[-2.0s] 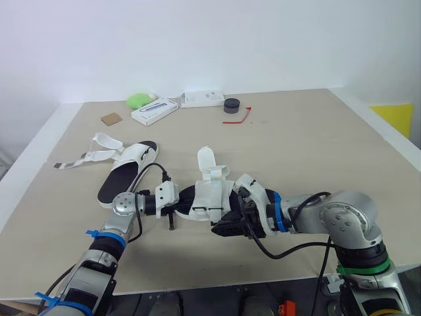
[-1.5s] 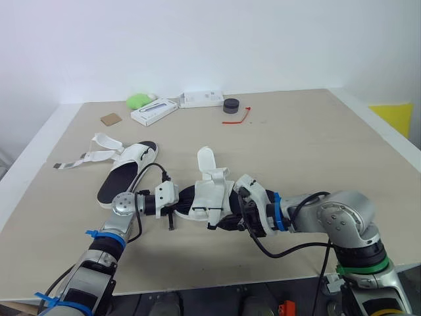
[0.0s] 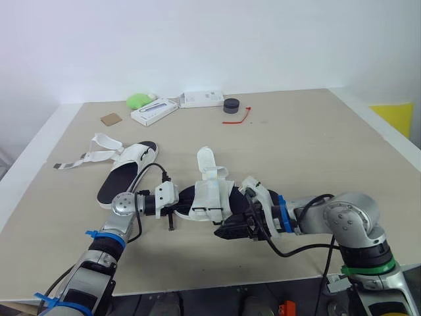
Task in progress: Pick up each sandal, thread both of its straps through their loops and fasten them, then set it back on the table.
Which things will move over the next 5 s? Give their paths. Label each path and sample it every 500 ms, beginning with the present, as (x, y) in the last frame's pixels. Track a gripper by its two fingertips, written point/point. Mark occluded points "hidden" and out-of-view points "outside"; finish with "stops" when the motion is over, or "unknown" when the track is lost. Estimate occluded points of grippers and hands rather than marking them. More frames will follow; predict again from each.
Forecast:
right gripper: (214, 233)/(216, 230) (212, 232)/(213, 229) (211, 230)/(212, 227) (209, 209)/(211, 206) (202, 173)/(203, 170) (205, 166)/(205, 163) (206, 169)/(207, 167) (218, 167)/(220, 174) (233, 131)/(237, 136) (213, 145)/(216, 148) (188, 156)/(190, 159)

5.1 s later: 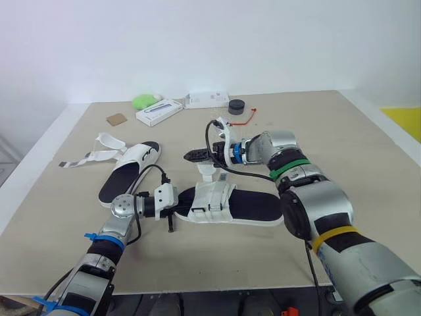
white and black strapped sandal: (228, 203) (226, 203) (226, 210) (226, 211) (226, 211) (226, 212) (228, 213) (229, 211) (229, 209) stops
right gripper: (184, 156)/(186, 159) (178, 137)/(180, 139) (178, 149)/(180, 151) (188, 179)/(189, 169) (199, 209)/(199, 188) (211, 221)/(219, 211) (207, 228)/(213, 218) (198, 238)/(205, 231) (189, 232)/(194, 227) (179, 225)/(183, 221) (185, 219)/(187, 217)

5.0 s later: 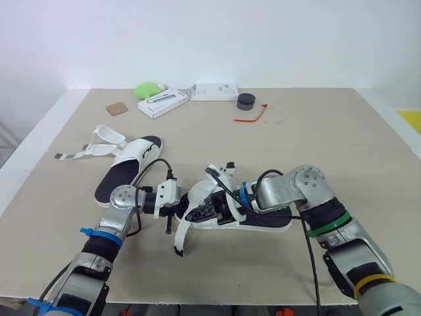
right gripper: (185, 219)/(187, 217) (191, 199)/(193, 199) (210, 190)/(212, 190) (214, 180)/(216, 181) (215, 187)/(217, 188) (209, 201)/(212, 202) (205, 203)/(207, 203) (202, 195)/(204, 196) (204, 198)/(206, 199) (204, 204)/(206, 205) (205, 207)/(207, 208)

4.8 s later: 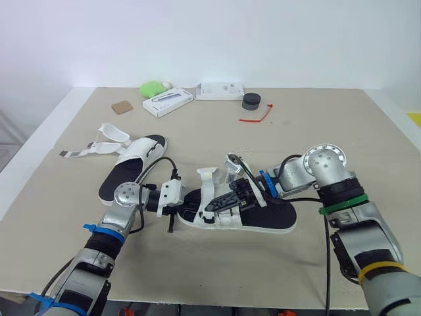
right gripper: (205, 209)/(207, 209) (205, 205)/(207, 206) (204, 202)/(205, 203) (201, 207)/(204, 207) (201, 213)/(204, 213) (203, 206)/(205, 207) (204, 202)/(206, 204) (204, 207)/(206, 208) (204, 211)/(206, 212) (206, 217)/(209, 218) (204, 212)/(207, 213)

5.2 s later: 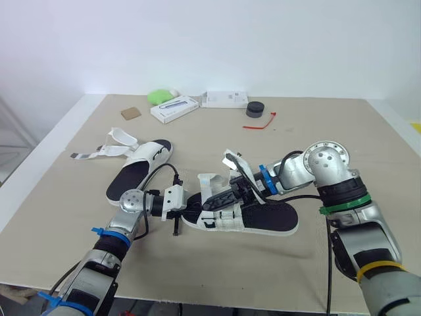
right gripper: (203, 207)/(205, 209) (203, 203)/(207, 205) (203, 218)/(207, 216) (204, 228)/(208, 224) (207, 232)/(210, 228) (209, 235)/(213, 231) (207, 240)/(210, 236) (204, 238)/(207, 235) (200, 228)/(202, 225) (196, 213)/(198, 211) (201, 184)/(204, 184)

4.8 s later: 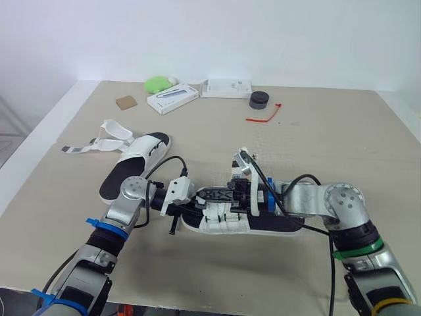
white and black strapped sandal: (240, 213) (240, 212) (240, 212) (251, 207) (263, 201) (259, 199) (265, 196) (284, 186) (305, 175) (327, 164) (332, 162)
left gripper: (210, 215)/(209, 219) (210, 215)/(210, 219) (211, 215)/(210, 219) (221, 207)/(220, 211) (202, 196)/(201, 198) (203, 196)/(202, 199) (194, 200)/(194, 203) (184, 190)/(184, 193) (174, 176)/(175, 179) (164, 163)/(165, 165) (150, 159)/(157, 162)
right gripper: (196, 194)/(198, 193) (208, 168)/(214, 171) (221, 141)/(229, 149) (252, 222)/(259, 205) (270, 228)/(278, 201) (247, 226)/(263, 199) (248, 206)/(260, 192) (255, 195)/(268, 183) (264, 186)/(277, 172) (273, 178)/(287, 162) (259, 180)/(272, 161)

